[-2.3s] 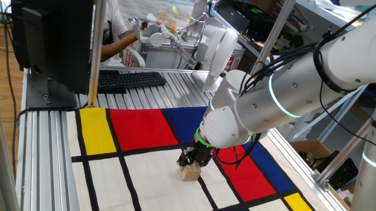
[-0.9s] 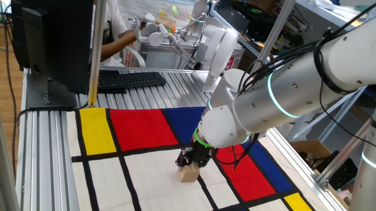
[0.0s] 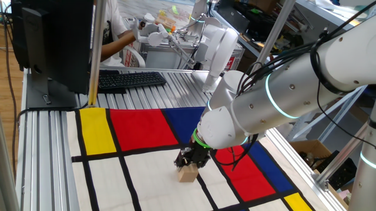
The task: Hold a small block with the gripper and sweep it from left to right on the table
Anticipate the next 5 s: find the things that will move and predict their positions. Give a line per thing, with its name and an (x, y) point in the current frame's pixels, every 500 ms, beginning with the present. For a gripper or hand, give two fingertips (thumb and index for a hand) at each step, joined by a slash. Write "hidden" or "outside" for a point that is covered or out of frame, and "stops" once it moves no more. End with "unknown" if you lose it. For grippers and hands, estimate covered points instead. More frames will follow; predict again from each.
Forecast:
human hand on the right: (140, 23)/(144, 25) (140, 23)/(143, 25) (139, 23)/(142, 25) (139, 23)/(142, 25) (138, 23)/(142, 25) (138, 23)/(141, 25) (138, 23)/(141, 25) (139, 22)/(141, 24) (141, 21)/(144, 23) (146, 21)/(149, 22) (149, 21)/(153, 22)

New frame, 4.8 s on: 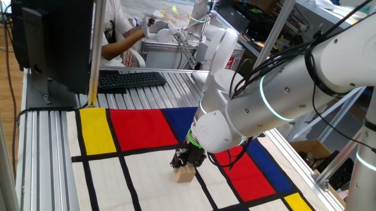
small wooden block: (184, 173) (184, 173) (184, 173) (184, 173) (182, 175) (181, 175) (179, 176) (178, 177) stops
gripper: (176, 171)/(189, 170) (176, 171)/(189, 170) (176, 172)/(189, 171) (175, 172)/(188, 171) (174, 172)/(187, 171) (173, 173)/(186, 172) (172, 173)/(185, 172) (170, 174)/(184, 173) stops

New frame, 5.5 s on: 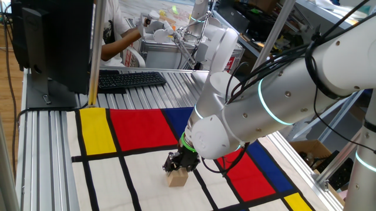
small wooden block: (177, 178) (175, 179) (174, 179) (173, 179) (173, 179) (172, 179) (171, 180) stops
gripper: (168, 175)/(182, 174) (166, 176)/(180, 175) (165, 176)/(180, 175) (165, 176)/(179, 175) (165, 176)/(179, 176) (164, 176)/(178, 176) (163, 177)/(177, 177) stops

